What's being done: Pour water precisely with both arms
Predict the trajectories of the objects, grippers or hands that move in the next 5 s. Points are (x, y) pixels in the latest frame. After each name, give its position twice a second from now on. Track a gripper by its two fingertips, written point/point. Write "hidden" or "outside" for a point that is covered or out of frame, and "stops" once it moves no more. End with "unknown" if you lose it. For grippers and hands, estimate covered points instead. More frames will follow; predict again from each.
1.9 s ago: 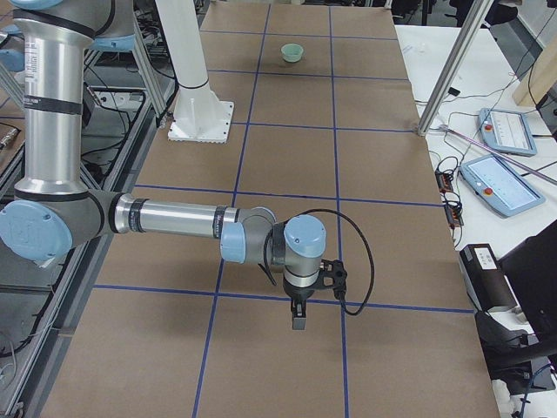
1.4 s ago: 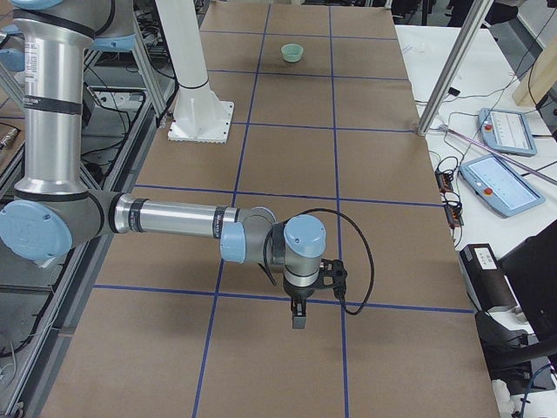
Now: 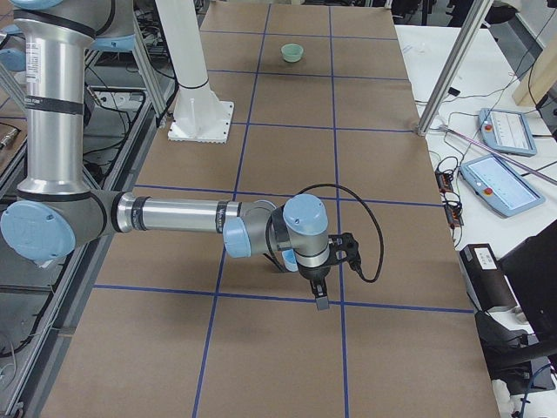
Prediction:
pale green bowl: (292, 53) (292, 53) (292, 53) (292, 53) (292, 53) (292, 53) (292, 54) (293, 58) (301, 73) (310, 88) (312, 102)
robot's left gripper: outside (323, 1)/(317, 7) (312, 18)/(308, 23) (307, 28)/(305, 34) (302, 36)/(298, 43) (298, 43)/(294, 49) (296, 49)/(295, 50) (294, 50)/(294, 50) (306, 56)/(306, 56) (314, 76)/(314, 76) (316, 99)/(316, 99)

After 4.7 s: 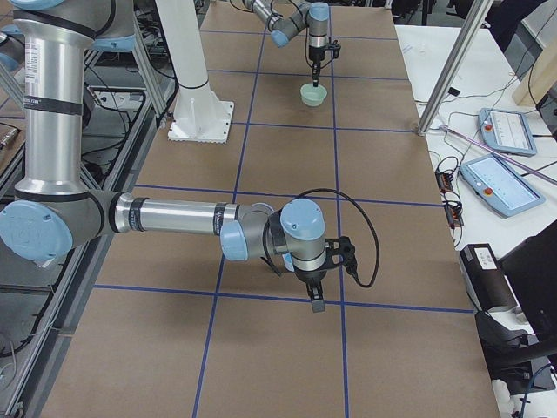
pale green bowl: (313, 95) (310, 108) (307, 120) stops
robot's left gripper: (315, 88)/(315, 88) (314, 106)/(314, 106) (308, 113)/(308, 114) (310, 109)/(309, 114) (319, 70)/(314, 79) (330, 24)/(322, 33) outside/(318, 6) outside/(316, 4) stops
robot's right gripper: (312, 276)/(318, 307) (312, 276)/(318, 307) (312, 276)/(319, 306) (313, 273)/(319, 303) (318, 252)/(321, 283) (313, 217)/(311, 245) (304, 189)/(298, 213) (295, 197)/(284, 219) (290, 212)/(276, 231) (293, 230)/(277, 248) (299, 238)/(283, 257)

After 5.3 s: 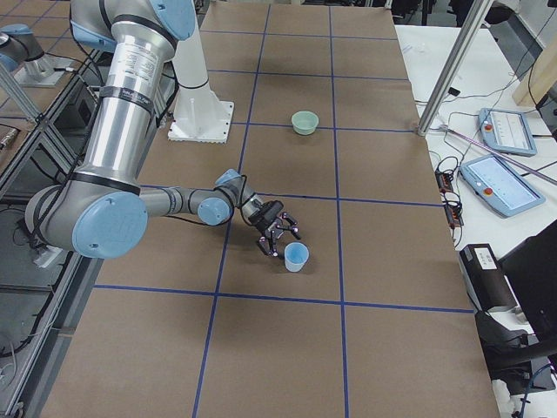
light blue cup: (296, 257) (295, 258) (295, 260) (295, 262) (308, 248) (319, 232) (319, 201) (317, 168) (311, 132) (306, 124) (301, 120)
robot's left gripper: outside/(313, 3) outside/(313, 3) outside/(313, 3) outside/(312, 4) outside outside stops
robot's right gripper: (300, 242)/(284, 261) (301, 251)/(285, 270) (302, 256)/(287, 275) (304, 262)/(292, 276) (313, 256)/(302, 270) (325, 230)/(319, 245) (322, 195)/(325, 209) (311, 160)/(321, 170) (303, 135)/(317, 142) (304, 125)/(318, 131) (299, 119)/(312, 125)

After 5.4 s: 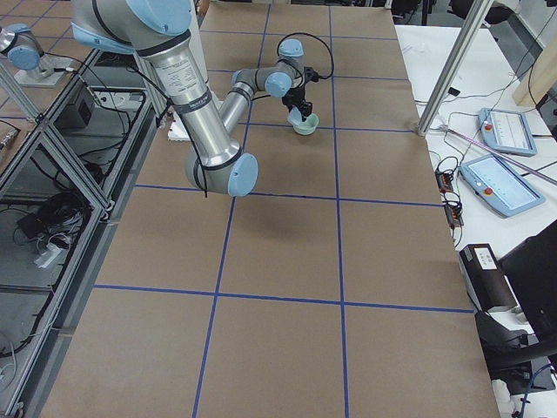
light blue cup: (297, 117) (295, 115) (294, 113) (293, 111) (293, 106) (292, 102) (292, 99) (299, 105) (306, 112) (313, 135) (319, 169)
robot's right gripper: (292, 115)/(304, 122) (290, 113)/(301, 119) (289, 112)/(300, 118) (288, 111)/(298, 115) (284, 108)/(295, 112) (282, 106)/(292, 108) (284, 102)/(295, 105) (293, 99)/(303, 103) (302, 111)/(313, 117) (307, 125)/(316, 134) (315, 161)/(320, 174)

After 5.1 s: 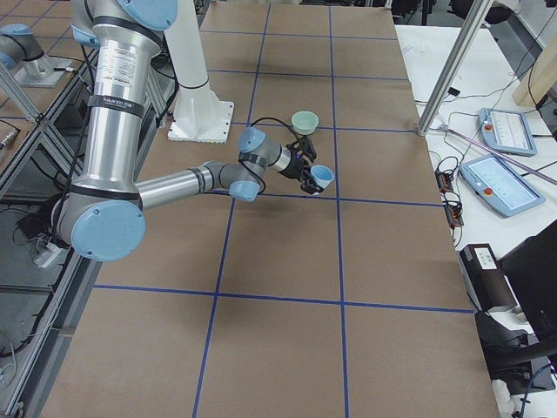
light blue cup: (320, 179) (317, 190) (314, 201) (311, 212) stops
robot's left gripper: outside outside outside outside outside outside outside outside outside/(330, 5) (330, 27)/(326, 31) (321, 61)/(319, 66)
robot's right gripper: (317, 175)/(322, 188) (318, 195)/(321, 209) (313, 206)/(316, 220) (310, 205)/(315, 223) (310, 195)/(315, 214) (318, 192)/(325, 212) (339, 198)/(347, 218) (355, 208)/(365, 230) (354, 223)/(365, 250) (335, 266)/(346, 297) (323, 287)/(331, 320)

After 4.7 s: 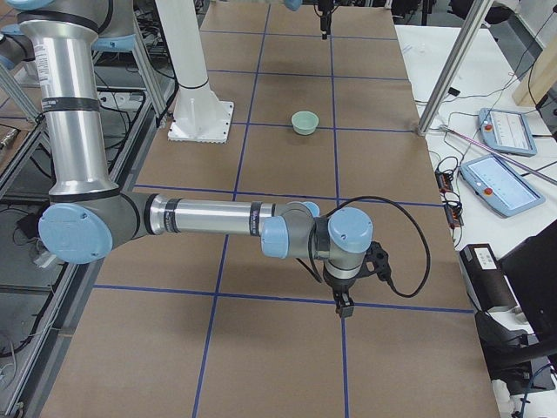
pale green bowl: (305, 123) (305, 123) (305, 123) (305, 123) (305, 122) (305, 117) (307, 106) (314, 80) (318, 61) (315, 54) (313, 46)
robot's left gripper: (326, 42)/(323, 47) (318, 76)/(317, 82) (309, 97)/(310, 106) (304, 106)/(305, 117) (302, 113)/(302, 118) (302, 115)/(302, 115) (309, 101)/(309, 101) (320, 74)/(320, 74) (323, 51)/(323, 51) (320, 42)/(319, 42) (318, 44)/(318, 44)
robot's right gripper: (328, 281)/(338, 313) (322, 288)/(330, 321) stops

